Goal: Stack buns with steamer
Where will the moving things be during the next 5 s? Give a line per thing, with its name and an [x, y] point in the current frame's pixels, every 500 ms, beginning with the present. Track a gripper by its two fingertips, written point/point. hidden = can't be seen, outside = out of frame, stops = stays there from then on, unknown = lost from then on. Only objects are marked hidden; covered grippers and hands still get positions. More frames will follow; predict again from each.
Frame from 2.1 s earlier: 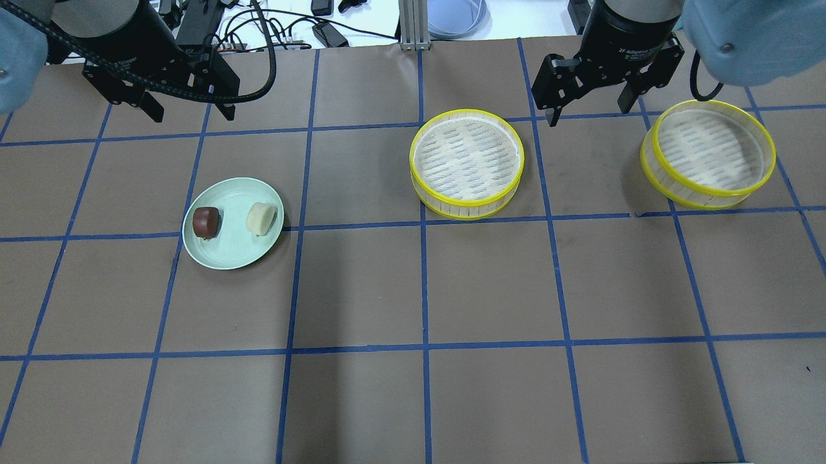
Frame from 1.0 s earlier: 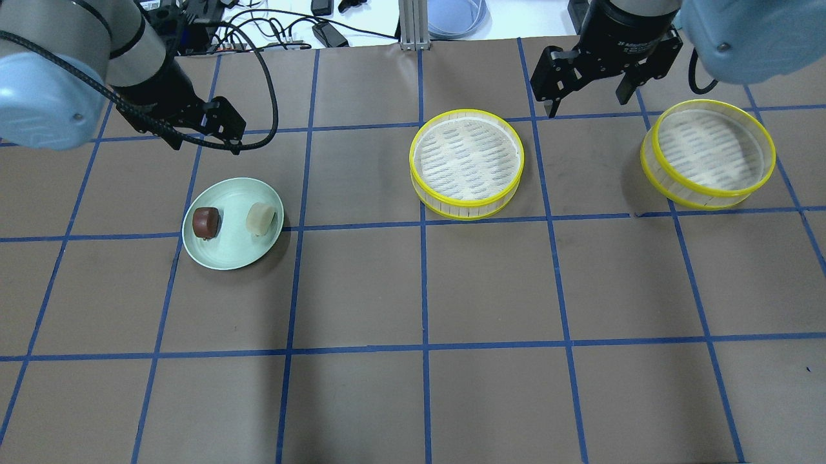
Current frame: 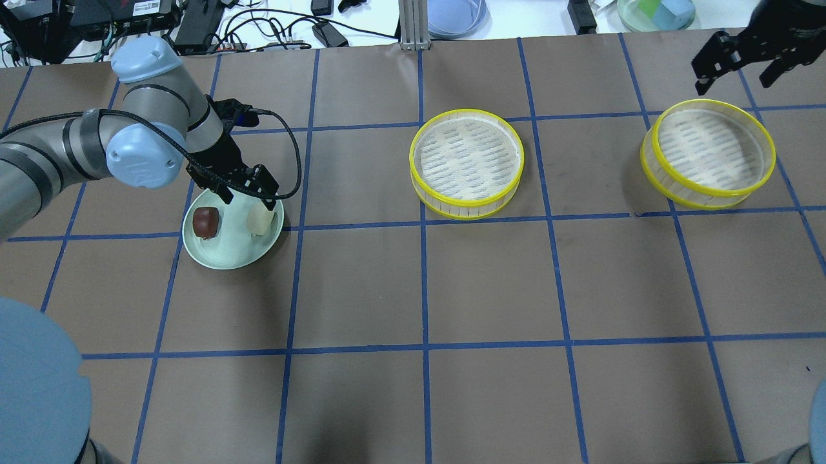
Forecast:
white bun: [261, 219] [262, 201] [264, 183] [297, 146] [371, 121] [419, 127] [423, 150] [426, 167] stops
yellow-rimmed steamer basket: [707, 155] [707, 155] [707, 155] [707, 155] [709, 157] [713, 158] [708, 141] [696, 124] [665, 110] [578, 109] [497, 120]
robot's left gripper: [232, 202]/[272, 207] [243, 218]/[269, 222] [254, 209]/[259, 210] [291, 147]/[295, 146] [371, 119]/[374, 117] [422, 138]/[425, 136] [434, 169]/[438, 167] [419, 171]/[450, 152] [391, 141]/[431, 116] [264, 135]/[310, 125] [192, 169]/[237, 166]
robot's right gripper: [699, 90]/[759, 84] [735, 103]/[788, 94] [745, 129]/[791, 120] [750, 144]/[784, 137] [755, 149]/[780, 144] [767, 146]/[771, 145] [783, 129]/[787, 128] [757, 111]/[761, 111] [713, 99]/[718, 99] [622, 107]/[627, 107] [552, 130]/[556, 131]

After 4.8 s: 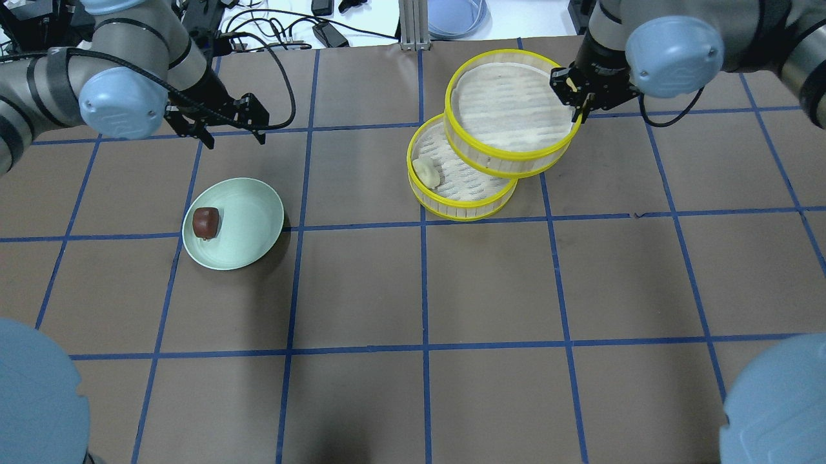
brown bun: [205, 222] [205, 222] [205, 222] [208, 223] [205, 206] [219, 178] [254, 150] [284, 130] [310, 121] [379, 110] [428, 126]
yellow-rimmed steamer basket: [512, 113] [484, 126] [475, 133] [470, 140] [469, 144] stops
robot's left gripper: [216, 147]/[263, 142] [183, 195]/[226, 193] [190, 218]/[230, 216] [200, 226]/[228, 225] [207, 213]/[215, 213] [211, 180]/[216, 180] [250, 147]/[255, 146] [282, 130]/[287, 129] [307, 120]/[312, 118] [377, 108]/[382, 105] [434, 131]/[438, 128]
robot's right gripper: [577, 118]/[582, 119] [541, 137]/[545, 138] [531, 143]/[535, 144] [532, 147]/[536, 148] [527, 152]/[531, 152] [525, 153]/[529, 154] [521, 154]/[525, 154] [522, 155]/[526, 156] [510, 138]/[550, 145] [559, 112]/[618, 118] [571, 126]/[638, 128]

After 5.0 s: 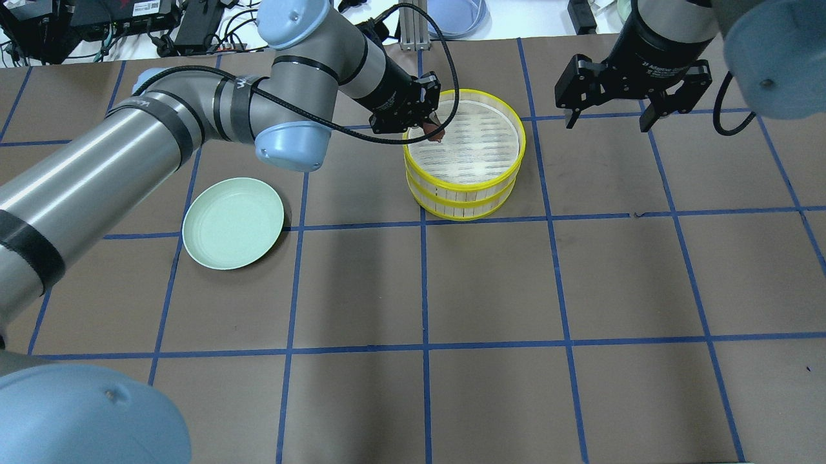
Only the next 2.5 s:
brown bun: [432, 128] [428, 140] [429, 148] [439, 148] stops
robot's left gripper: [435, 132]/[440, 129] [422, 147]/[456, 123] [414, 142]/[455, 114] [339, 119]/[386, 102] [223, 116]/[278, 111] [171, 136]/[233, 134]

